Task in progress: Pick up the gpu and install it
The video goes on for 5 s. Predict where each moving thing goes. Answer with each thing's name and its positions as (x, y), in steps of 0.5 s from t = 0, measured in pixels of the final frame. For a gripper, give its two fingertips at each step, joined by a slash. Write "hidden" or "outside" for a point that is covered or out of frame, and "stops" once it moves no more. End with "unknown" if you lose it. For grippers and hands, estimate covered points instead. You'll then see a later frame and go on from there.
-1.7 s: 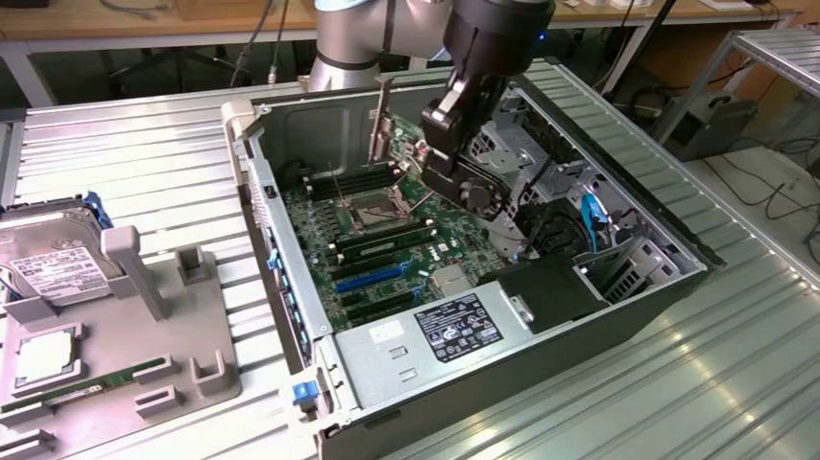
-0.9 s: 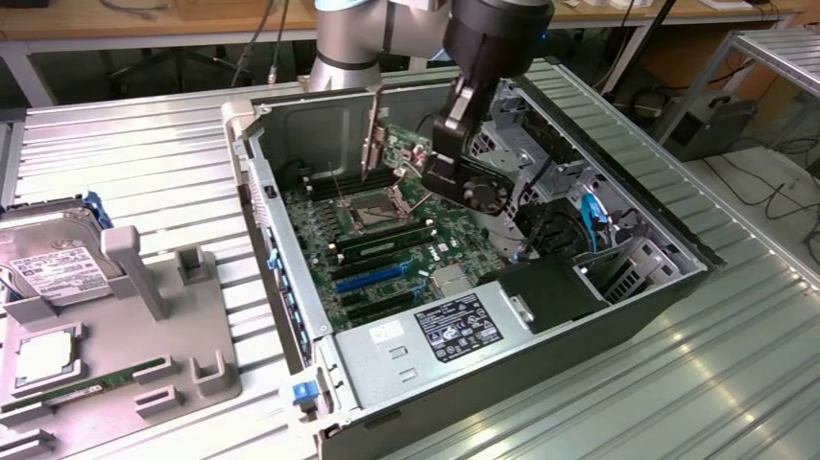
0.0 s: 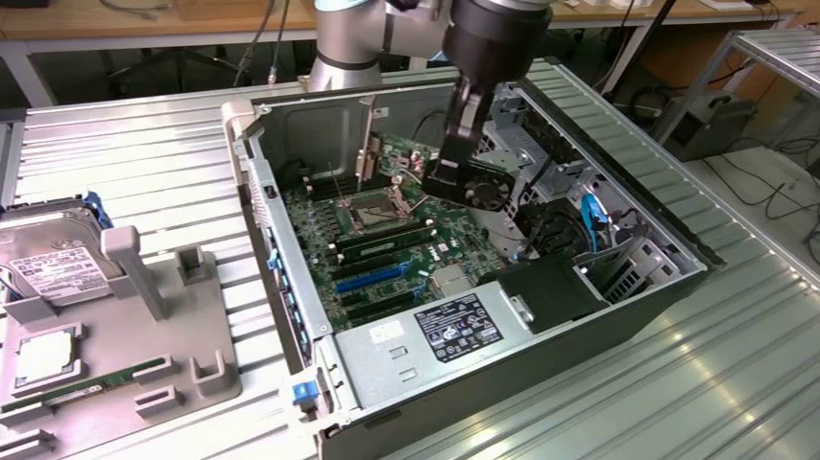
graphics card with black fan: (436, 171) (435, 173) (434, 175) (433, 179) (432, 183) (429, 188) (425, 195) (407, 206) (389, 216) (385, 222) (381, 229)
gripper: (447, 169)/(444, 179) (445, 170)/(444, 181) (444, 172)/(444, 183) (443, 174)/(445, 185) (442, 177)/(445, 188) (440, 181)/(445, 192) (435, 188)/(441, 199) (415, 198)/(421, 209) (399, 206)/(404, 217) (392, 215)/(397, 226) (388, 222)/(393, 233)

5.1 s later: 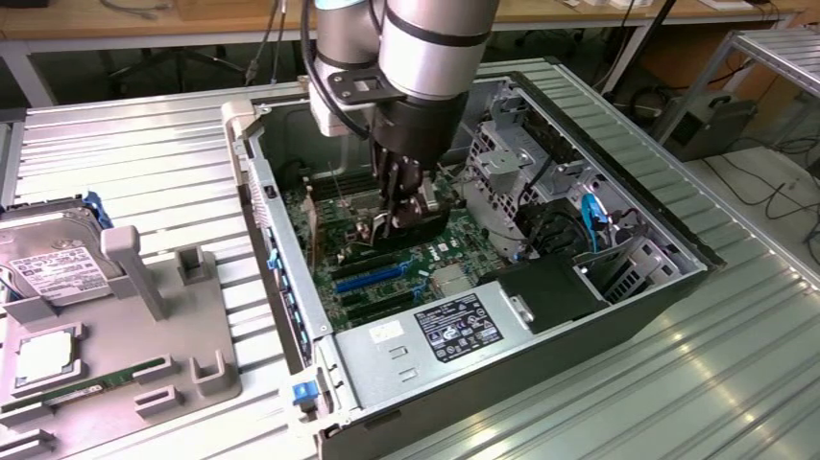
graphics card with black fan: (381, 230) (380, 233) (380, 236) (379, 239) (379, 241) (377, 244) (377, 247) stops
gripper: (387, 223)/(393, 234) (386, 228)/(392, 239) (385, 232)/(391, 243) (384, 235)/(390, 246) (384, 239)/(389, 250) (383, 242)/(388, 253) (382, 243)/(387, 254) stops

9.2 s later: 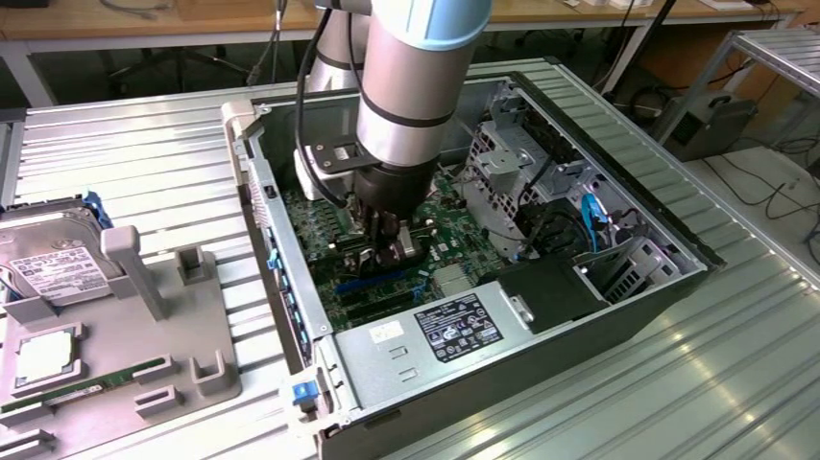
gripper: (370, 257)/(375, 268) (370, 257)/(375, 268) (370, 259)/(375, 270) (370, 260)/(375, 271) (370, 260)/(375, 271) (369, 258)/(376, 274) (369, 250)/(378, 270) (369, 242)/(379, 262) (371, 243)/(376, 255) (372, 247)/(372, 247) (368, 247)/(368, 247)

